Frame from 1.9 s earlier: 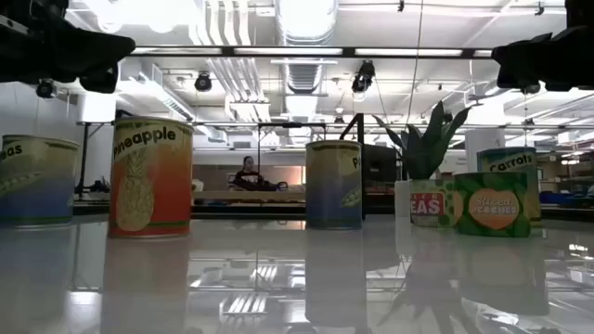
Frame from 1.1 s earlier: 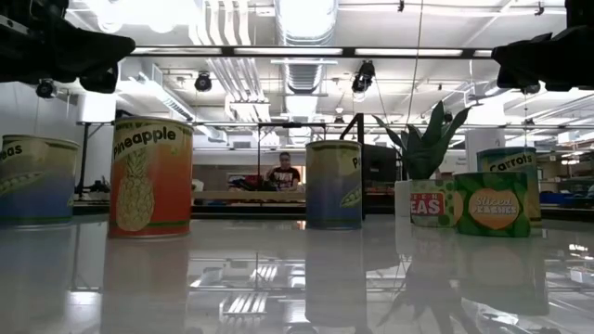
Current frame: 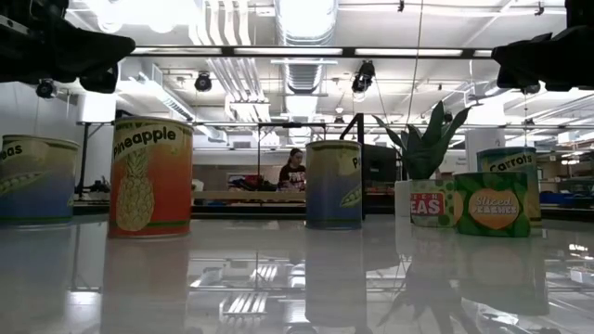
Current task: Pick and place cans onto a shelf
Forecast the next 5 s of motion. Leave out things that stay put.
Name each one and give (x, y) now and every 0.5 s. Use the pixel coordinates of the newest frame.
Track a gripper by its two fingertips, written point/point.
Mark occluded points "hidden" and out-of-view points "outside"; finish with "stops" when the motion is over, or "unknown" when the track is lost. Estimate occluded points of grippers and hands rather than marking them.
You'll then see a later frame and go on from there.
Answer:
robot's left gripper: (132, 45)/(132, 45) (132, 45)/(132, 45) outside outside outside outside outside (170, 0)/(170, 0) stops
robot's right gripper: (489, 69)/(489, 69) (489, 69)/(489, 69) (474, 57)/(474, 57) (432, 22)/(432, 22) (389, 8)/(389, 8) (361, 32)/(361, 32) (352, 64)/(352, 64) (334, 57)/(334, 57) (331, 65)/(331, 66) (365, 108)/(363, 113) (357, 129)/(357, 139)

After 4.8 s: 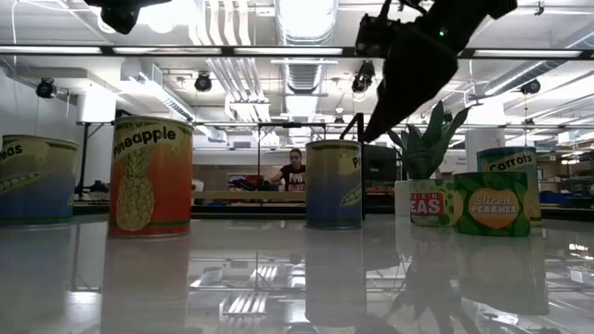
blue and yellow peas can: (334, 185) (332, 185) (309, 165) (271, 134) (234, 141) (221, 155) (223, 162) stops
robot's left gripper: outside outside outside outside outside outside outside outside (197, 52)/(197, 52) (233, 102)/(233, 102) (227, 148)/(227, 148)
robot's right gripper: (367, 130)/(365, 137) (353, 152)/(352, 160) (314, 162)/(318, 166) (265, 113)/(282, 125) (208, 115)/(233, 122) (209, 142)/(232, 148) (205, 150)/(233, 156) (221, 115)/(245, 122) (255, 112)/(259, 113) (294, 54)/(295, 54) (315, 16)/(315, 17)

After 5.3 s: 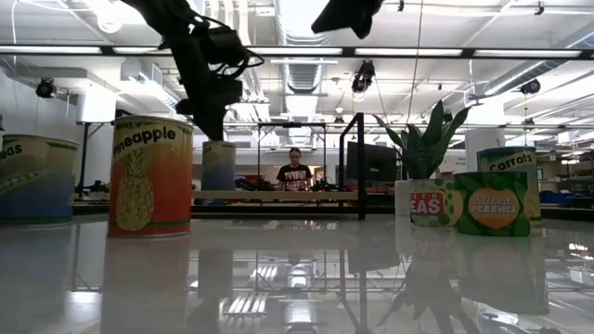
blue and yellow peas can: (219, 166) (219, 166) (219, 166) (219, 166) (218, 166) (216, 166) (216, 166) (216, 166) (211, 167) (205, 167) (198, 167)
robot's left gripper: (221, 146)/(221, 146) (216, 131)/(216, 131) (227, 137)/(227, 137) (226, 145)/(226, 145) (216, 150)/(216, 150) (209, 150)/(209, 150) (201, 148)/(201, 148) (212, 131)/(212, 131) (218, 142)/(218, 142) (193, 149)/(193, 149) (191, 141)/(191, 141)
robot's right gripper: (312, 33)/(312, 33) (289, 59)/(289, 60) (233, 95)/(234, 95) (217, 137)/(217, 138) (227, 147)/(227, 147) (231, 149)/(231, 149) (237, 154)/(238, 154) (257, 120)/(258, 120) (288, 85)/(288, 85) (298, 82)/(299, 82) (298, 81)/(298, 81)

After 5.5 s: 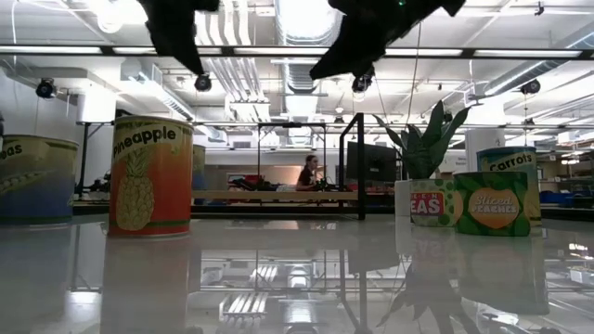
orange pineapple can: (151, 177) (151, 177) (152, 177) (160, 172) (166, 153) (183, 126) (186, 134) (180, 152) (177, 162) stops
robot's left gripper: (200, 73)/(200, 73) (136, 69)/(129, 65) (149, 128)/(125, 124) (146, 133)/(144, 133) (155, 99)/(155, 99) (176, 82)/(176, 82) (183, 108)/(183, 108) (176, 132)/(176, 132) (176, 137)/(176, 137) stops

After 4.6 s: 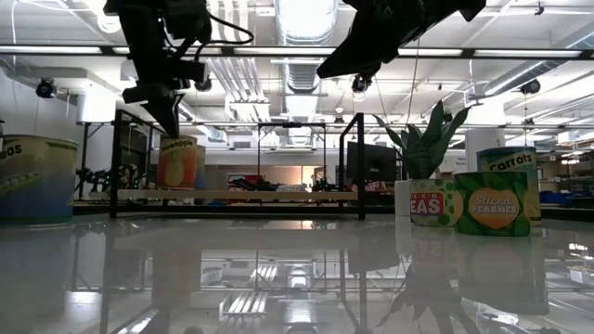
blue and yellow peas can: (37, 181) (37, 181) (37, 181) (37, 181) (37, 181) (37, 181) (37, 181) (37, 181) (41, 180) (126, 136) (156, 142)
robot's left gripper: (176, 137)/(176, 137) (176, 137)/(176, 137) (175, 138)/(175, 138) (177, 133)/(175, 135) (190, 91)/(189, 88) (70, 98)/(70, 95) (49, 124)/(51, 125) (46, 147)/(47, 148) (48, 146)/(48, 146) (132, 94)/(132, 94) (171, 104)/(171, 104)

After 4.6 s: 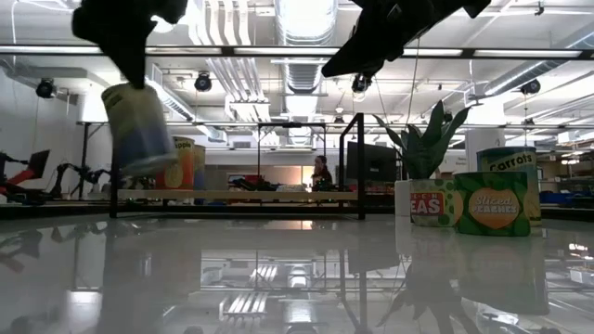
blue and yellow peas can: (139, 129) (158, 143) (170, 153) (169, 156) (168, 159) (168, 160) (168, 160) (162, 160) stops
robot's left gripper: (143, 89)/(143, 89) (172, 109)/(172, 109) (179, 132)/(179, 132) (180, 135)/(180, 135) (176, 134)/(180, 136) (185, 111)/(188, 113) (179, 122)/(179, 122) (170, 137)/(170, 137) (158, 135)/(158, 135) (150, 134)/(150, 134) (148, 134)/(148, 134)

